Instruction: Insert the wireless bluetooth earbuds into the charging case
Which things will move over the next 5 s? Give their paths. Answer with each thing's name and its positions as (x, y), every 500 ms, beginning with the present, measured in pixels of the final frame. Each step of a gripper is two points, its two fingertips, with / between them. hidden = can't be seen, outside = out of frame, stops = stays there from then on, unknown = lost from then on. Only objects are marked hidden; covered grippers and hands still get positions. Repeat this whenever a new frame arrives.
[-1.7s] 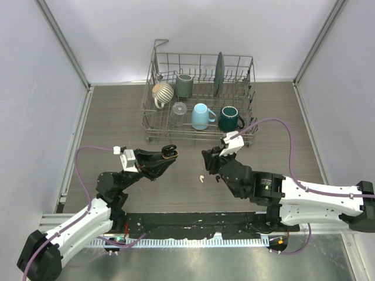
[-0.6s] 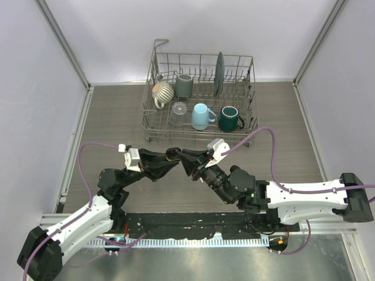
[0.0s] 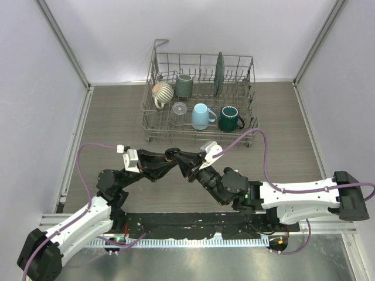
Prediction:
robot's right gripper: (175, 154)/(179, 151) (176, 152)/(180, 149) (176, 151)/(180, 148) (175, 151)/(180, 149) (173, 155)/(176, 152) (170, 152)/(188, 142) (179, 139)/(191, 139) (172, 155)/(179, 158) (169, 156)/(173, 159) stops

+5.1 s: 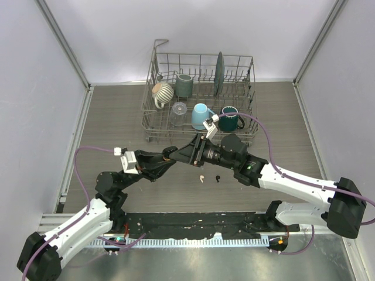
robot's right gripper: (170, 156)/(174, 157) (176, 153)/(185, 154) (209, 157)/(221, 161) (216, 176)/(226, 177) (214, 178)/(223, 178) (213, 177)/(222, 176) stops

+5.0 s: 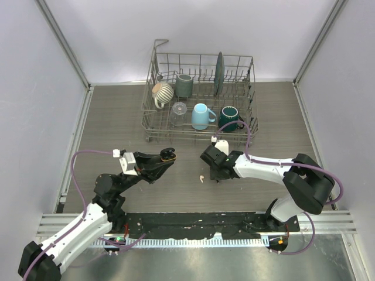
black earbud: (218, 179) (218, 179) (218, 179) (217, 179) hidden (205, 149) (189, 150) (174, 151) (167, 153) stops
robot's right gripper: (215, 176)/(220, 176) (215, 177)/(221, 176) (215, 177)/(220, 177) (216, 177)/(220, 177) (215, 162)/(219, 162) (203, 146)/(206, 146) (182, 150)/(185, 148) (174, 148)/(177, 146) (169, 150)/(172, 148) (166, 152)/(170, 150) (165, 151)/(168, 150)

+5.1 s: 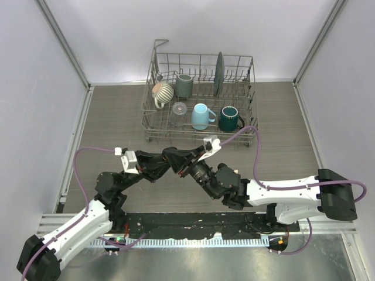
robot's right gripper: (166, 151)/(169, 149) (164, 149)/(168, 148) (165, 148)/(168, 146) (169, 144)/(173, 143) (167, 147)/(170, 145) (165, 149)/(168, 147) (165, 151)/(168, 149) (162, 155)/(170, 151) (161, 153)/(171, 147) (179, 142)/(191, 138) (201, 136)/(218, 138)

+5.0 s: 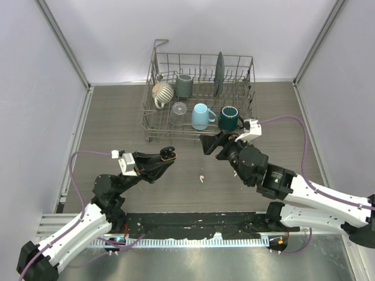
black charging case: (168, 154) (171, 159) (175, 165) (178, 168) (179, 168) (181, 173) (182, 181) (185, 185) stops
black earbud: (171, 156) (173, 161) (176, 167) (177, 171) hidden hidden hidden hidden hidden hidden hidden
black earbud: (166, 156) (169, 160) (173, 164) (175, 167) hidden hidden hidden hidden hidden hidden hidden
robot's left gripper: (171, 154)/(173, 159) (173, 159)/(175, 165) (177, 167)/(178, 173) (180, 171)/(181, 176) (181, 167)/(182, 171) (182, 175)/(184, 176) (183, 182)/(186, 182) (188, 186)/(191, 186) (187, 185)/(191, 185) (180, 184)/(187, 184) (167, 174)/(177, 174)
robot's right gripper: (201, 136)/(218, 137) (202, 135)/(217, 134) (183, 152)/(201, 149) (176, 159)/(192, 155) (189, 160)/(205, 158) (208, 153)/(225, 157) (206, 155)/(224, 159) (209, 154)/(225, 158) stops

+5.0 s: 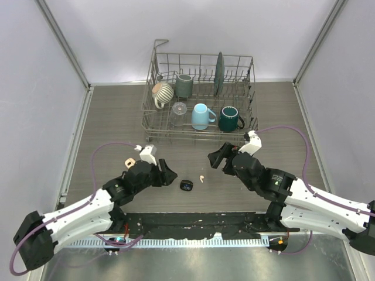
robot's left gripper: (167, 174)/(176, 174) (140, 171)/(158, 167) (128, 162)/(148, 158) (112, 155)/(132, 148) (105, 154)/(123, 144) (96, 156)/(114, 143) (91, 158)/(109, 145) stops
robot's right gripper: (210, 155)/(226, 160) (207, 157)/(224, 161) (195, 165)/(212, 166) (190, 166)/(207, 166) (176, 168)/(193, 163) (147, 174)/(162, 164) (131, 173)/(144, 162) (125, 173)/(137, 162) (126, 172)/(138, 162) (127, 173)/(136, 164) (125, 175)/(137, 162)

